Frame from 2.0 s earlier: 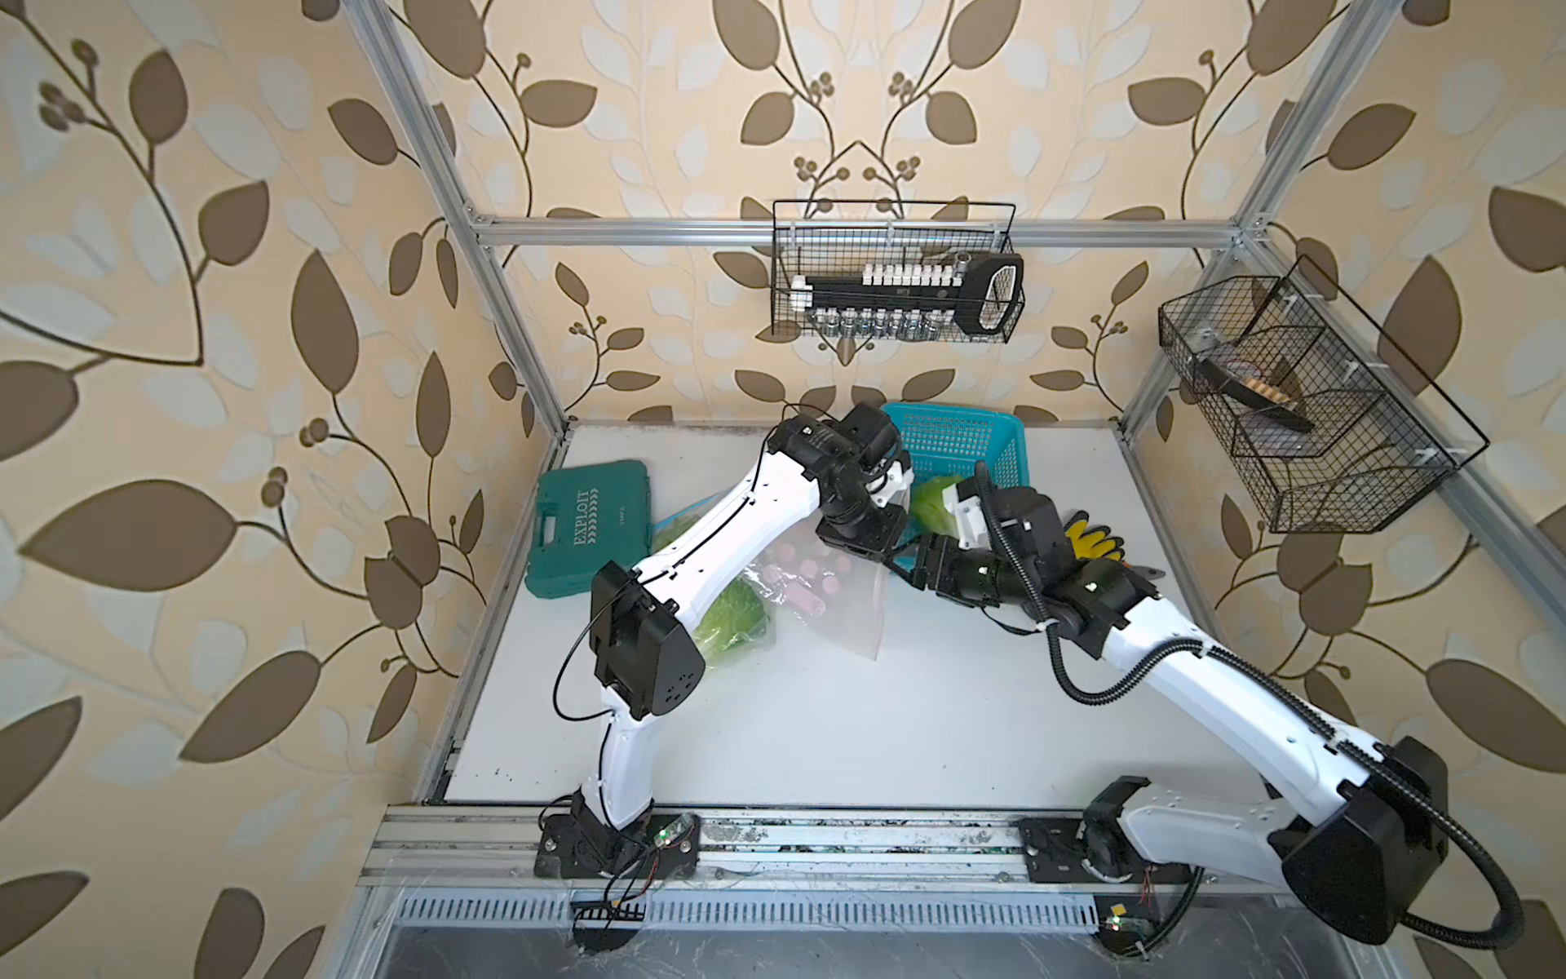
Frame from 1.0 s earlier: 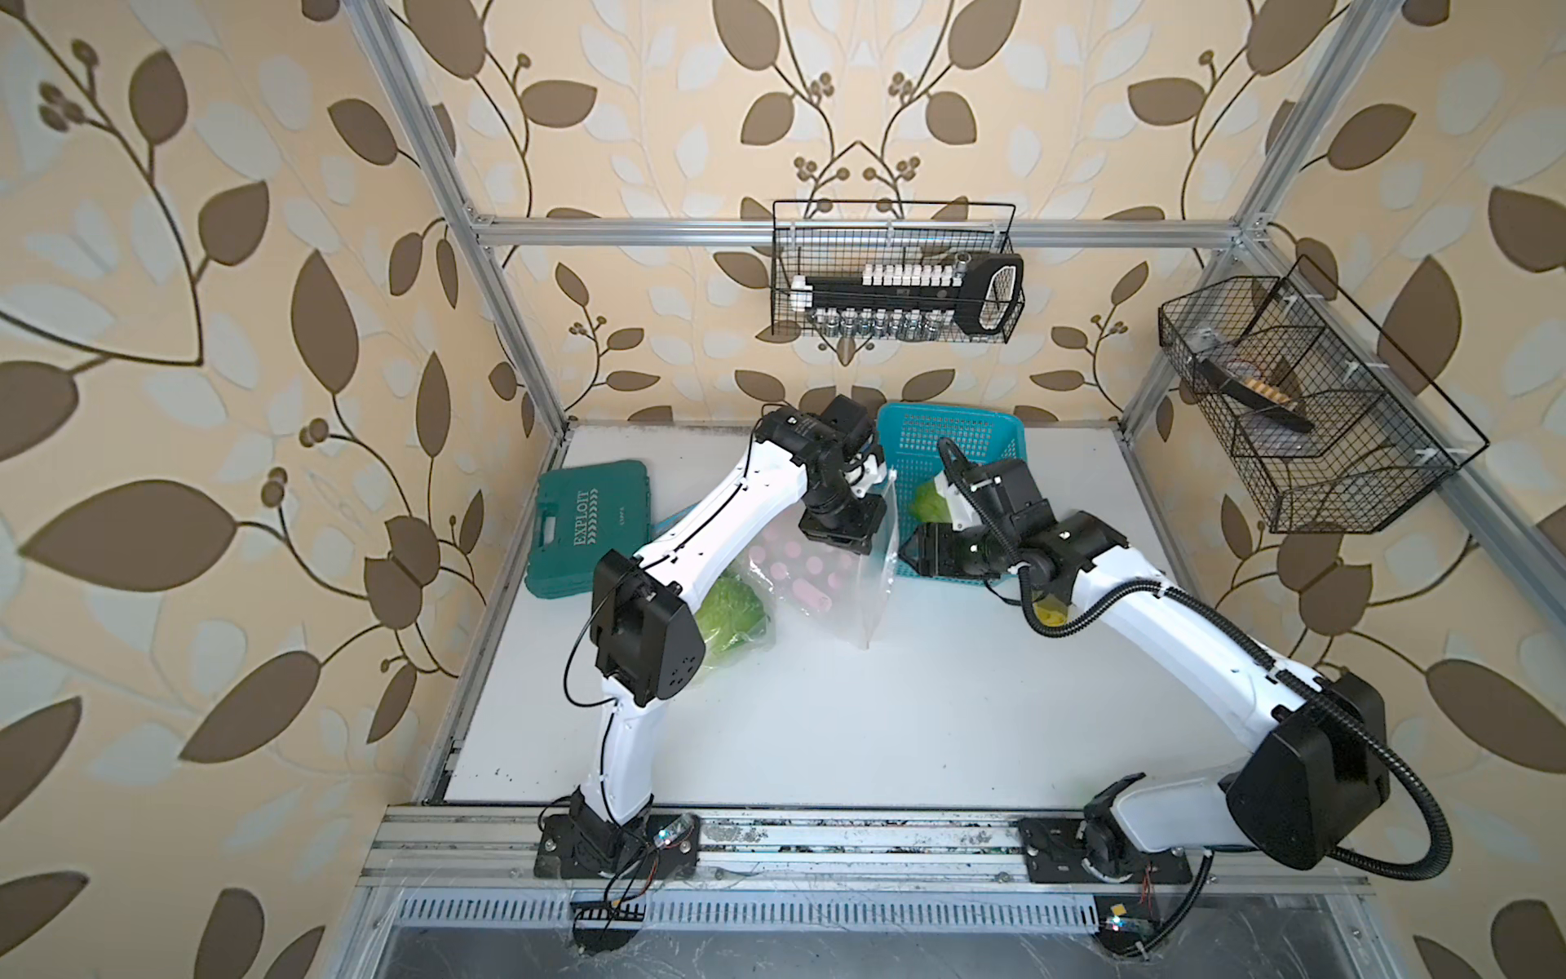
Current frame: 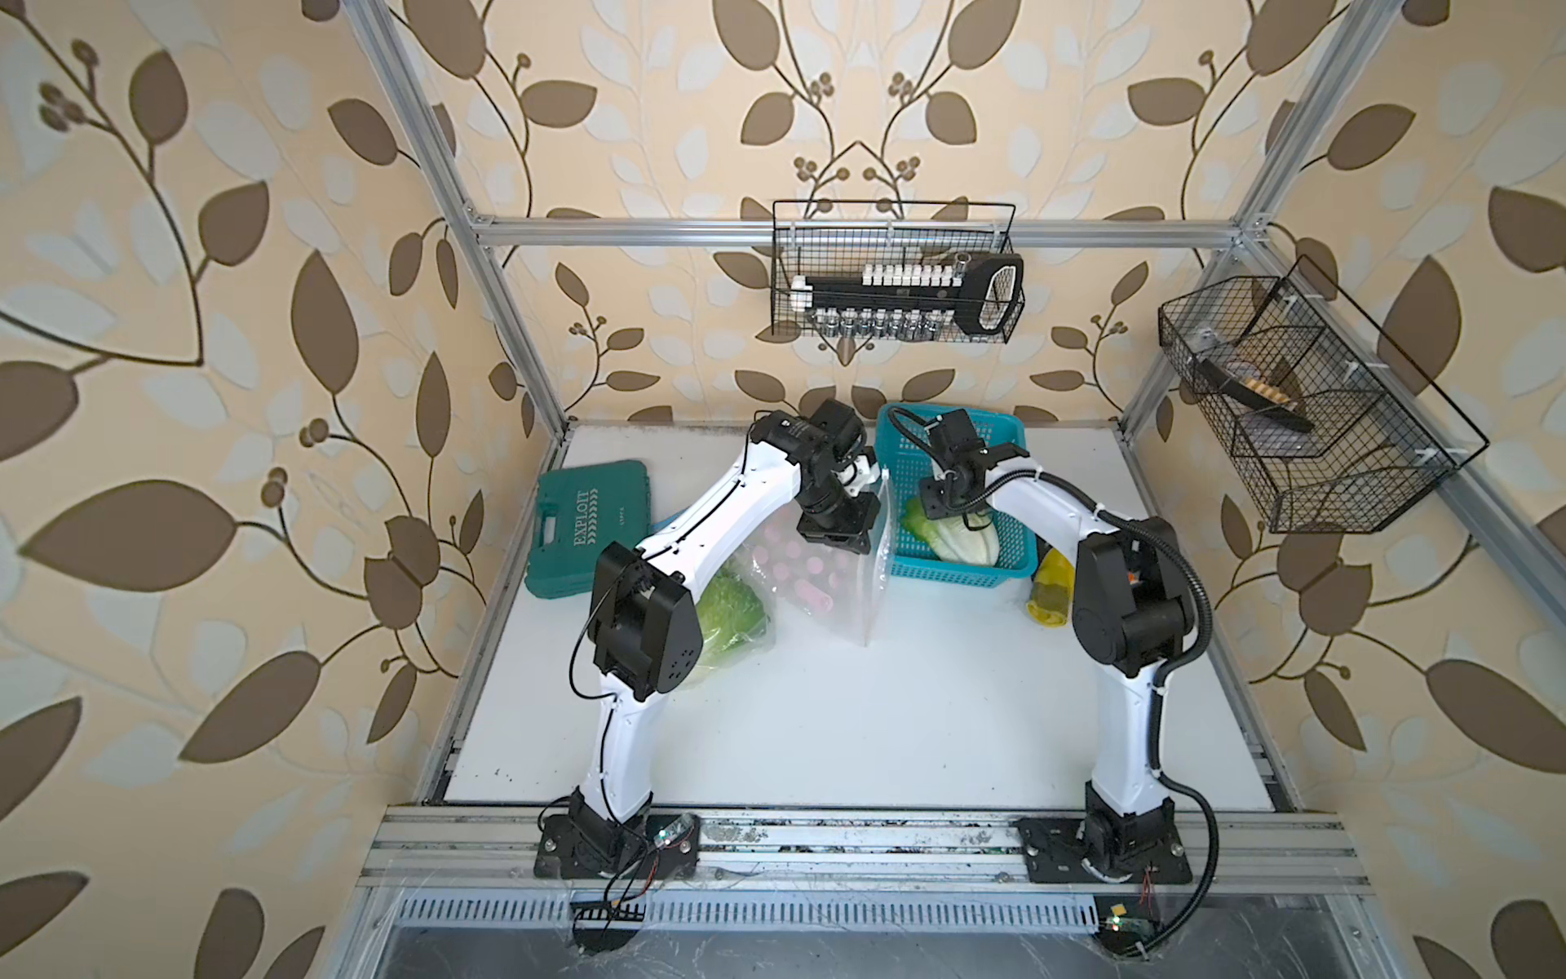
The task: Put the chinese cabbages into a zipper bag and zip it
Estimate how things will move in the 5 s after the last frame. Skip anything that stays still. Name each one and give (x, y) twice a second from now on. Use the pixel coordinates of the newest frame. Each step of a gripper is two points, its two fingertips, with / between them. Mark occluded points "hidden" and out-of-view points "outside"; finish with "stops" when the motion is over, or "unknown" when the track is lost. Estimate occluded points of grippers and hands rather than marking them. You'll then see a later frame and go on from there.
pink-dotted zipper bag: (815, 570) (815, 568) (817, 565) (807, 531) (773, 519) (773, 557) (773, 590) stops
robot's left gripper: (865, 550)/(867, 550) (868, 544)/(870, 544) (871, 541)/(872, 541) (860, 493)/(861, 493) (847, 472)/(849, 472) (850, 554)/(852, 555) (850, 547)/(852, 547) (848, 554)/(849, 554) (847, 556)/(849, 556) (839, 554)/(841, 554) (841, 536)/(843, 536)
robot's right gripper: (935, 504)/(956, 500) (897, 490)/(947, 495) (877, 521)/(914, 526) (889, 524)/(889, 524) (810, 510)/(810, 510) (854, 570)/(877, 571) (942, 490)/(989, 490) (933, 472)/(990, 463) (921, 505)/(971, 490) (931, 500)/(937, 498) (924, 464)/(929, 465)

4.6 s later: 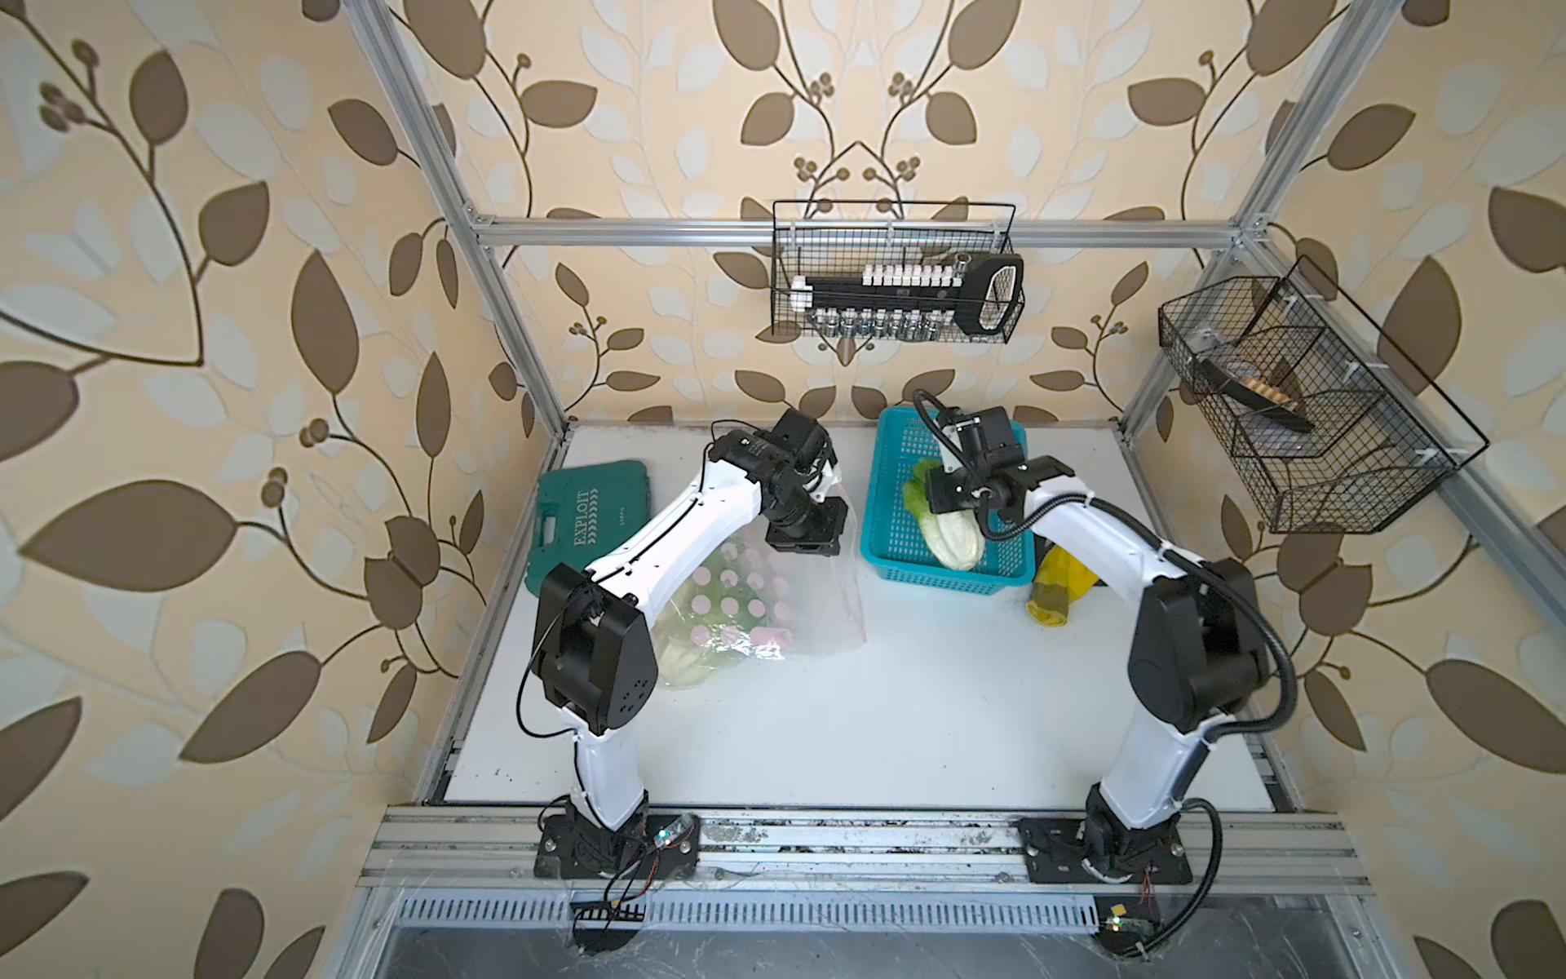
chinese cabbage: (944, 516) (934, 520) (923, 523) (913, 526) (920, 519) (988, 494) (947, 524) stops
pink-dotted zipper bag: (768, 590) (772, 589) (775, 588) (778, 587) (790, 580) (798, 578) (803, 580) (803, 579) (806, 580) (815, 583) (821, 581)
robot's left gripper: (836, 552)/(838, 552) (842, 536)/(843, 536) (849, 533)/(851, 533) (871, 548)/(872, 548) (896, 537)/(897, 537) (851, 528)/(852, 527) (851, 538)/(852, 538) (849, 536)/(851, 536) (868, 547)/(869, 547) stops
robot's right gripper: (929, 488)/(934, 487) (907, 469)/(912, 469) (916, 492)/(919, 496) (933, 502)/(936, 506) (943, 492)/(946, 497) (1009, 469)/(1012, 473) (962, 499)/(973, 515) (971, 496)/(1006, 518) (902, 512)/(939, 512) (877, 512)/(908, 515) (880, 517)/(913, 520)

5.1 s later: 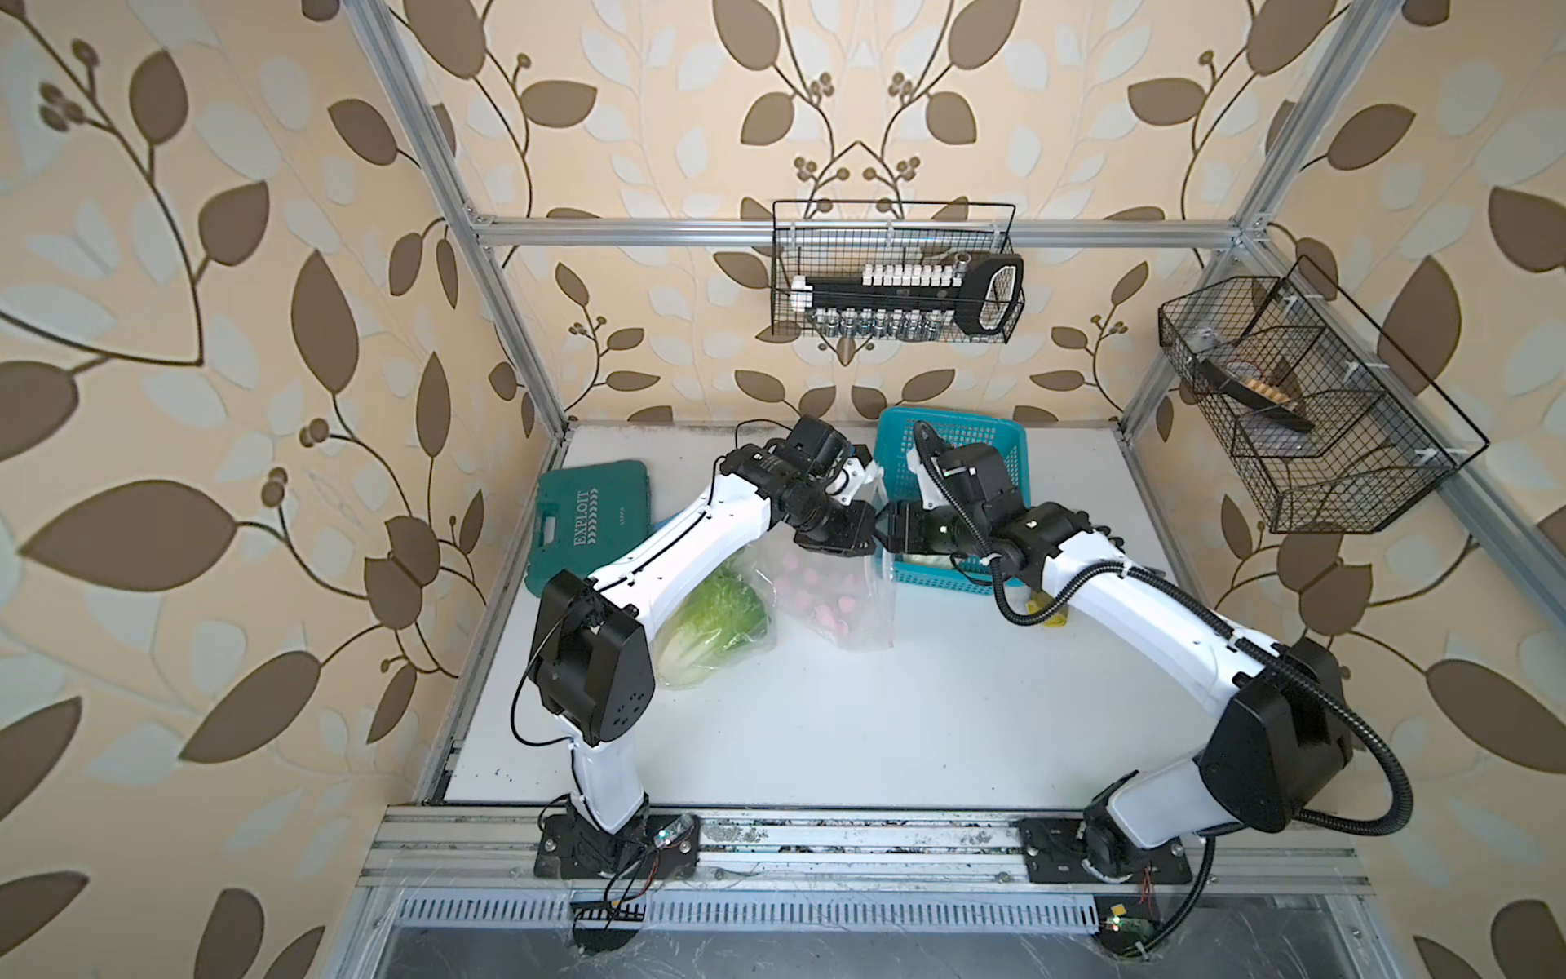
chinese cabbage: (947, 526) (947, 526) (948, 526) (950, 530) (949, 543) (973, 532) (981, 533) (976, 536) (972, 525) (962, 528) (951, 533)
pink-dotted zipper bag: (822, 580) (818, 577) (816, 575) (820, 576) (824, 573) (839, 576) (845, 579) (843, 571) (845, 566) (851, 556) (863, 543)
robot's left gripper: (872, 550)/(874, 550) (857, 522)/(858, 523) (874, 555)/(876, 555) (877, 547)/(878, 547) (879, 543)/(881, 544) (918, 565)/(920, 565) (910, 563)/(911, 563) (912, 537)/(914, 537) (906, 541)/(907, 541) (924, 518)/(926, 518) (929, 522)/(930, 522)
robot's right gripper: (871, 526)/(904, 527) (906, 550)/(935, 550) (952, 489)/(1005, 483) (940, 504)/(979, 497) (955, 512)/(956, 512) (1024, 487)/(1025, 487) (1009, 505)/(1010, 506) (1010, 508)/(1011, 509) (999, 496)/(1000, 497) (998, 501)/(999, 502) (997, 488)/(997, 489)

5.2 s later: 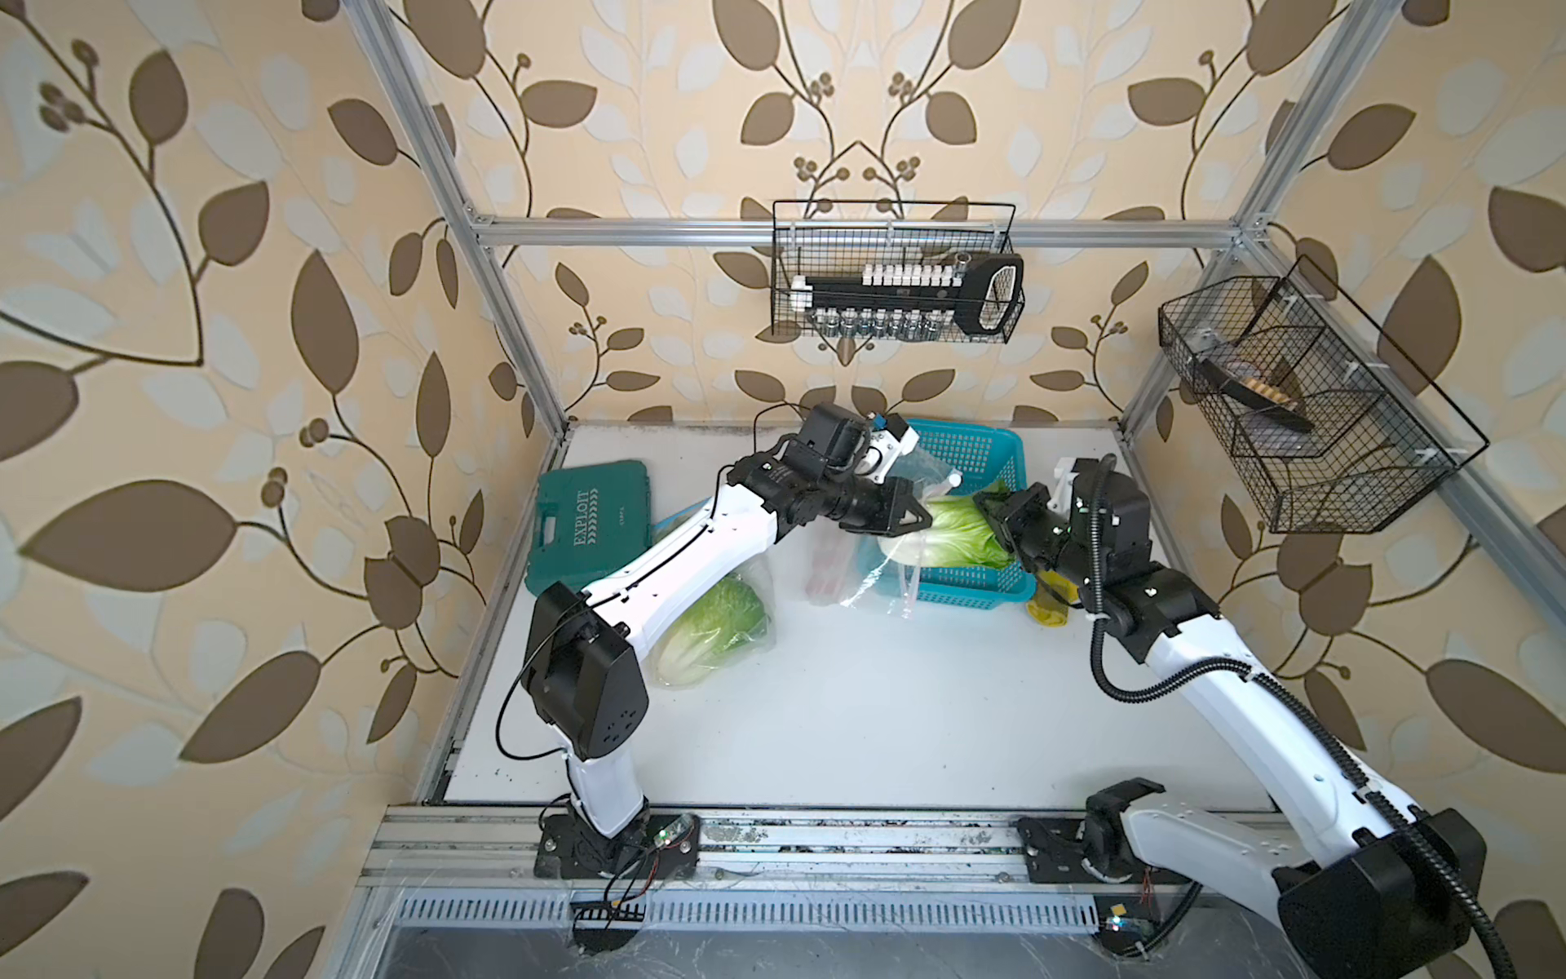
chinese cabbage: (947, 534) (947, 525) (927, 521) (907, 541) (886, 560) (894, 547) (906, 529) (907, 523) (907, 508) (906, 489) (897, 498)
pink-dotted zipper bag: (869, 538) (888, 531) (886, 535) (872, 568) (858, 601) (854, 595) (853, 581) (850, 578) (871, 569) (900, 556) (908, 547)
robot's left gripper: (931, 523)/(932, 523) (924, 553)/(925, 553) (922, 536)/(923, 536) (918, 528)/(919, 528) (918, 529)/(919, 530) (918, 507)/(919, 508) (921, 482)/(922, 482) (924, 475)/(925, 476) (927, 471)/(928, 472) (894, 459)/(895, 459) (874, 446)/(875, 445)
robot's right gripper: (977, 498)/(977, 499) (990, 490)/(990, 491) (959, 492)/(959, 493) (952, 501)/(953, 502) (904, 519)/(904, 520) (908, 479)/(925, 489) (978, 474)/(1004, 476) (938, 547)/(958, 547) (925, 528)/(930, 527) (936, 505)/(937, 505) (947, 470)/(948, 469)

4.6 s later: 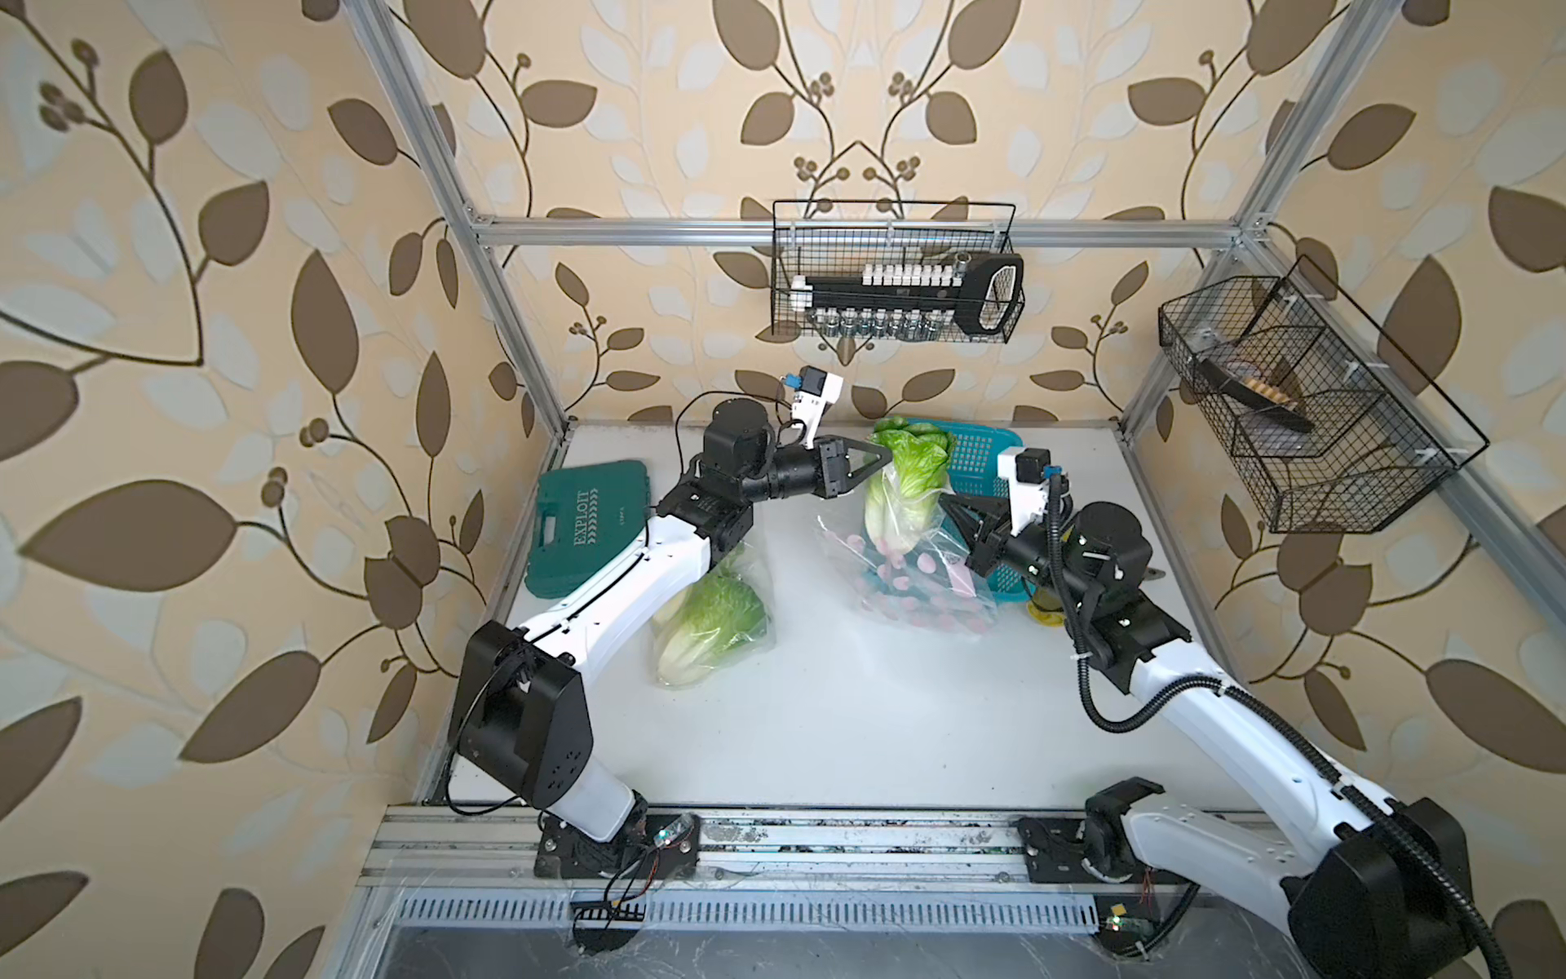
chinese cabbage: (905, 485) (894, 503) (883, 521) (886, 553) (942, 568) (943, 580) (944, 592) (904, 590) (845, 598) (848, 617) (853, 623)
pink-dotted zipper bag: (908, 553) (908, 545) (908, 536) (920, 538) (962, 526) (964, 541) (966, 556) (934, 558) (887, 573) (887, 597) (890, 601)
robot's left gripper: (889, 453)/(890, 453) (875, 445)/(875, 445) (876, 452)/(877, 451) (805, 454)/(826, 452) (808, 507)/(823, 517) (835, 490)/(851, 514) (845, 474)/(850, 499) (847, 495)/(847, 496) (861, 559)/(862, 560) stops
robot's right gripper: (941, 497)/(941, 497) (951, 462)/(951, 462) (953, 454)/(954, 454) (956, 434)/(956, 433) (985, 435)/(985, 435) (995, 444)/(995, 444) (1001, 458)/(1001, 458) (1016, 477)/(1017, 477) (986, 511)/(1009, 495) (863, 535)/(874, 510) (851, 543)/(855, 528)

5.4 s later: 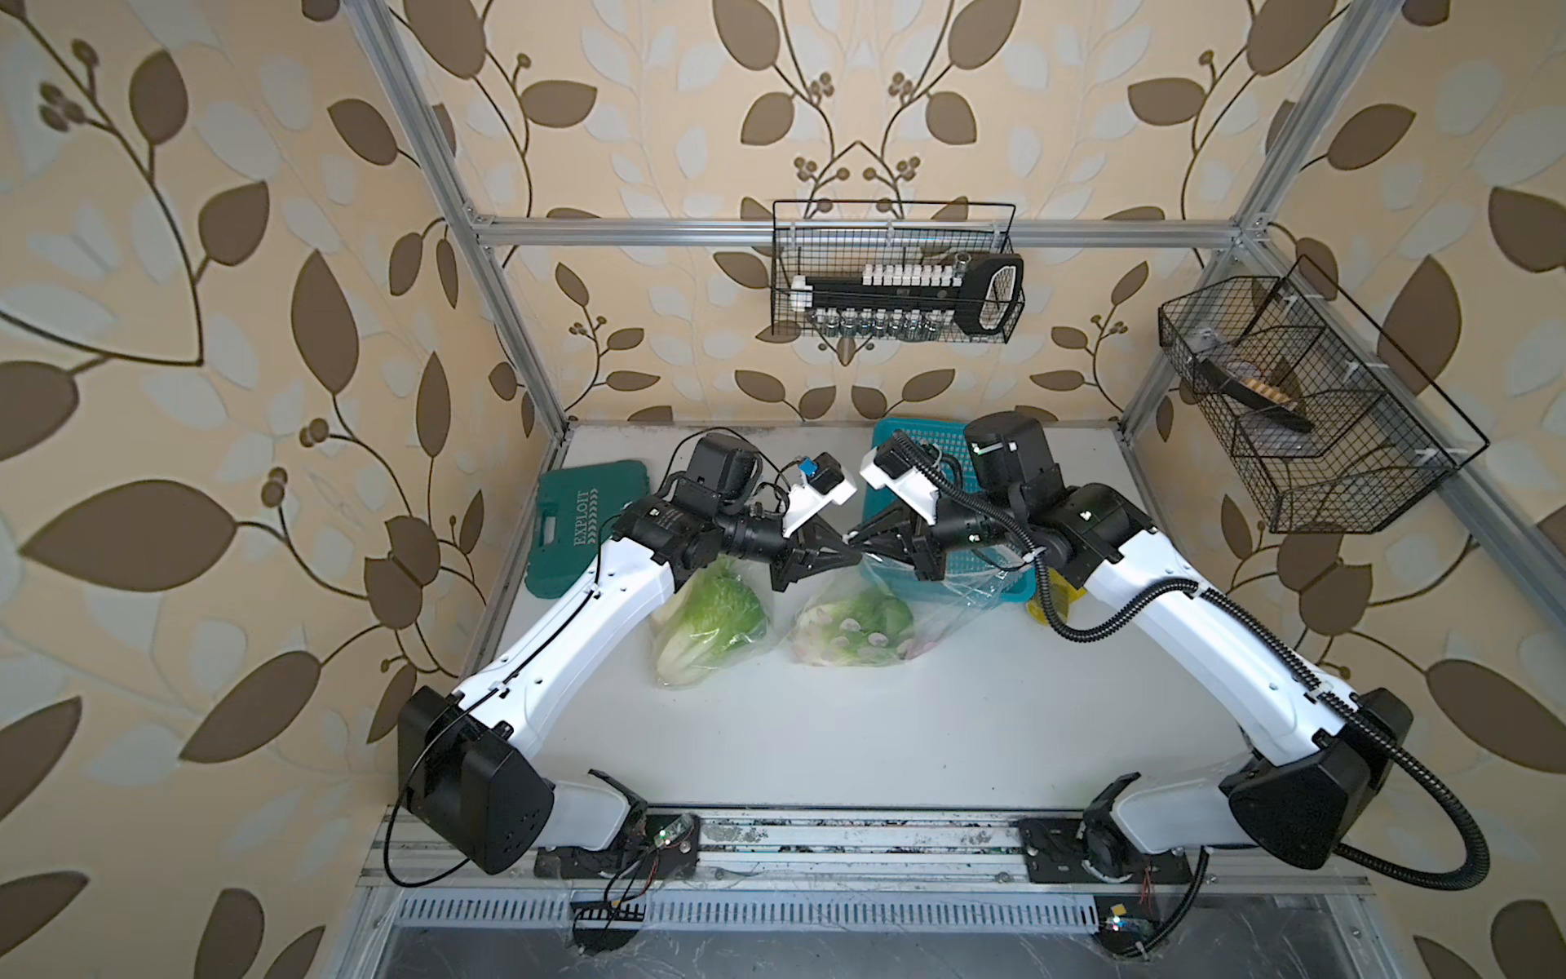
chinese cabbage: (854, 627) (854, 622) (859, 622) (859, 624) (842, 629) (820, 636) stops
pink-dotted zipper bag: (891, 602) (883, 590) (871, 585) (861, 583) (825, 585) (810, 587) (822, 597) stops
teal plastic basket: (947, 509) (947, 509) (947, 509) (947, 509) (947, 509) (949, 509) (979, 485) (991, 475) stops
robot's left gripper: (860, 557)/(860, 559) (831, 519)/(832, 520) (797, 512)/(799, 513) (784, 513)/(785, 514) (749, 541)/(750, 541) (728, 546)/(731, 545) (716, 546)/(753, 531) (658, 538)/(724, 537) (616, 580)/(677, 568) (636, 553)/(696, 548) (635, 566)/(695, 564)
robot's right gripper: (851, 542)/(851, 540) (897, 526)/(898, 524) (962, 527)/(966, 524) (947, 568)/(977, 559) (865, 609)/(865, 609) (825, 588)/(829, 590) (880, 553)/(906, 556) (995, 542)/(1049, 537) (1033, 562)/(1094, 568) (1008, 565)/(1068, 564) (1008, 560)/(1068, 560)

